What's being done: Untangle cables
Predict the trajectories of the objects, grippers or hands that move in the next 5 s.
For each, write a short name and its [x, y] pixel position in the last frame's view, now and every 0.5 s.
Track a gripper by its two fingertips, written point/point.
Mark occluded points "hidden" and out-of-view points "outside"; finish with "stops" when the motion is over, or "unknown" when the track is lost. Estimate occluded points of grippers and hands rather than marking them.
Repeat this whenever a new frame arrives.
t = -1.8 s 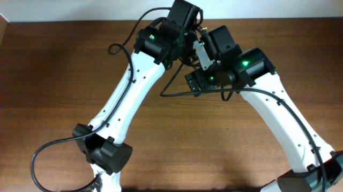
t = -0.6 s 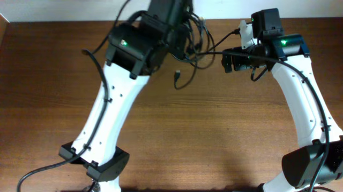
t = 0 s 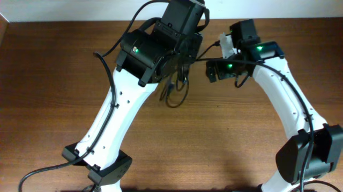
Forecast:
thick black cable: [178, 80] [185, 69] [175, 71] [176, 70] [188, 67] [183, 68] [168, 71] [162, 77] [189, 76] [228, 91] [240, 103]
thin black cable: [173, 80] [181, 65] [170, 67] [171, 67] [182, 64] [177, 63] [161, 67] [155, 72] [184, 74] [226, 88] [241, 100]
black cable with silver plug: [175, 77] [183, 62] [173, 65] [173, 66] [185, 62] [180, 61] [165, 65] [161, 70] [187, 71] [226, 85] [242, 97]
robot's left gripper: [184, 37]/[184, 37] [179, 29]/[179, 29] [177, 30]/[177, 30] [184, 20]/[184, 20] [200, 21]/[200, 21] [200, 22]/[200, 22] [204, 23]/[204, 23] [204, 24]/[204, 24] [204, 28]/[204, 28] [229, 51]/[229, 51] [182, 25]/[217, 34]
robot's right gripper: [207, 73]/[230, 67] [200, 72]/[222, 65] [169, 64]/[187, 56] [178, 71]/[199, 63] [201, 68]/[201, 68] [178, 52]/[192, 45] [162, 62]/[171, 58] [152, 69]/[166, 62] [188, 72]/[207, 72] [249, 53]/[276, 56] [241, 62]/[267, 62]

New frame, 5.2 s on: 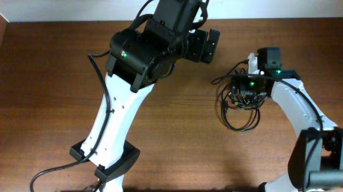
thick black cable: [241, 105] [238, 108] [255, 96] [265, 93] [271, 93] [272, 93] [264, 87] [241, 66] [232, 51] [111, 113] [105, 114]
thin black cable: [242, 102] [244, 110] [261, 84] [273, 85] [280, 90] [280, 90] [278, 88] [272, 81] [287, 82] [177, 113] [111, 119]
black cable with silver plug: [243, 98] [247, 103] [263, 79] [274, 79] [281, 84] [281, 84] [279, 83] [275, 68] [280, 62] [167, 107] [112, 118]
robot's left gripper: [177, 31]/[213, 40] [174, 36]/[209, 47] [185, 42]/[218, 53] [228, 53]/[246, 64] [235, 68]/[252, 78] [261, 75]/[265, 81] [268, 85]/[268, 85] [212, 51]/[212, 51] [169, 41]/[169, 41] [59, 70]/[59, 70] [117, 50]/[117, 50]
robot's right gripper: [231, 86]/[255, 87] [238, 94]/[238, 94] [265, 69]/[265, 69] [285, 74]/[285, 74] [285, 75]/[285, 75] [285, 75]/[286, 75] [285, 76]/[286, 76] [282, 75]/[282, 75] [337, 74]/[337, 74] outside [288, 72]/[288, 72]

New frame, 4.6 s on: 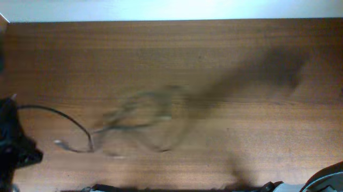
thick black cable: [80, 128] [111, 111] [142, 93] [151, 99] [158, 104] [158, 104] [158, 104] [158, 104] [158, 104] [163, 105] [179, 89]
thin black cable: [147, 120] [102, 119] [56, 117] [56, 117] [56, 117] [56, 117] [56, 117] [56, 117] [56, 117] [55, 115] [81, 101]
black cable with silver plug: [138, 116] [105, 119] [72, 122] [72, 122] [72, 122] [72, 122] [72, 122] [72, 122] [72, 122] [94, 113] [140, 89]
robot's left gripper: [19, 94]/[19, 94] [151, 42]/[151, 42] [184, 44]/[184, 44] [149, 53]/[183, 62] outside [73, 103]/[108, 98] [89, 113]/[118, 106] [80, 95]/[108, 89] [66, 118]/[88, 108] [106, 101]/[106, 101] [187, 54]/[187, 54]
robot's right gripper: outside [270, 71]/[270, 71] [256, 74]/[258, 74] [235, 78]/[260, 79] [234, 79]/[260, 79] [235, 80]/[260, 80] [224, 81]/[249, 79] [221, 83]/[246, 80] [221, 85]/[246, 82] [221, 85]/[246, 82] [210, 87]/[234, 82]

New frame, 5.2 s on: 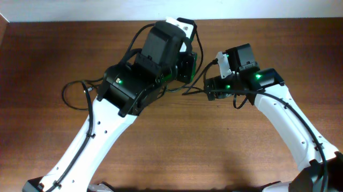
thick black cable: [185, 83] [182, 81] [180, 79] [180, 79] [180, 83] [176, 85] [214, 82] [279, 75] [304, 61] [305, 56] [308, 61]
thin black cable: [91, 95] [91, 95] [91, 95] [91, 95] [91, 95] [91, 95] [117, 94] [159, 92] [176, 91] stops
black cable with silver plug: [158, 80] hidden hidden hidden hidden hidden hidden hidden [161, 85] [165, 87] [173, 90]
robot's left gripper: [187, 55]/[187, 55] [160, 34]/[160, 34] [155, 38]/[155, 38] [153, 36]/[153, 36] [151, 40]/[151, 40] [151, 40]/[151, 40] [148, 40]/[148, 40] [126, 51]/[126, 51] [134, 61]/[134, 61] [153, 69]/[153, 69] [163, 71]/[163, 71]
robot's right gripper: [205, 89]/[229, 82] [194, 98]/[215, 91] [182, 101]/[182, 101] [164, 100]/[180, 84] [188, 95]/[204, 78] [174, 104]/[181, 93] [217, 67]/[217, 67] [337, 59]/[337, 59] outside outside [336, 71]/[336, 72]

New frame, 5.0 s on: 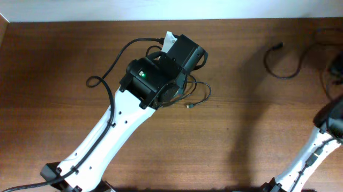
robot's left gripper: [163, 71]/[163, 71] [164, 71]/[164, 71] [164, 70]/[164, 70] [163, 71]/[163, 71] [178, 75]/[178, 75] [175, 72]/[175, 72] [169, 78]/[169, 78] [164, 82]/[164, 82] [166, 79]/[166, 79] [167, 78]/[167, 78] [165, 80]/[165, 80]
robot's right gripper: [336, 71]/[336, 72] [314, 51]/[336, 60] [257, 70]/[280, 70] [265, 76]/[265, 76] [315, 72]/[315, 72] outside outside outside outside [340, 72]/outside outside

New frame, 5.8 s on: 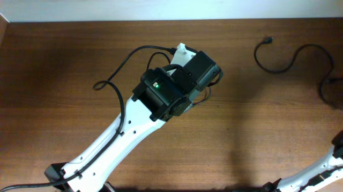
thick black cable: [307, 68] [285, 58] [260, 56] [248, 54] [249, 53] [250, 52] [258, 51] [263, 51] stops
black cable with silver plug: hidden hidden hidden hidden hidden hidden hidden hidden [189, 64] [217, 81] [250, 101]
robot's left gripper: [167, 79]/[167, 79] [166, 79]/[166, 79] [166, 80]/[166, 80] [168, 77]/[168, 77] [164, 74]/[164, 74] [162, 74]/[162, 74] [160, 76]/[160, 76] [162, 75]/[162, 75] [179, 51]/[179, 51] [238, 46]/[238, 46] [255, 67]/[280, 82]
robot's right gripper: outside [284, 34]/[285, 34] [244, 44]/[268, 46] [241, 26]/[267, 26] [212, 65]/[228, 63] [214, 65]/[214, 65] [246, 60]/[246, 60] [263, 58]/[263, 58] [269, 29]/[269, 29] [332, 25]/[332, 25] [331, 26]/[331, 26]

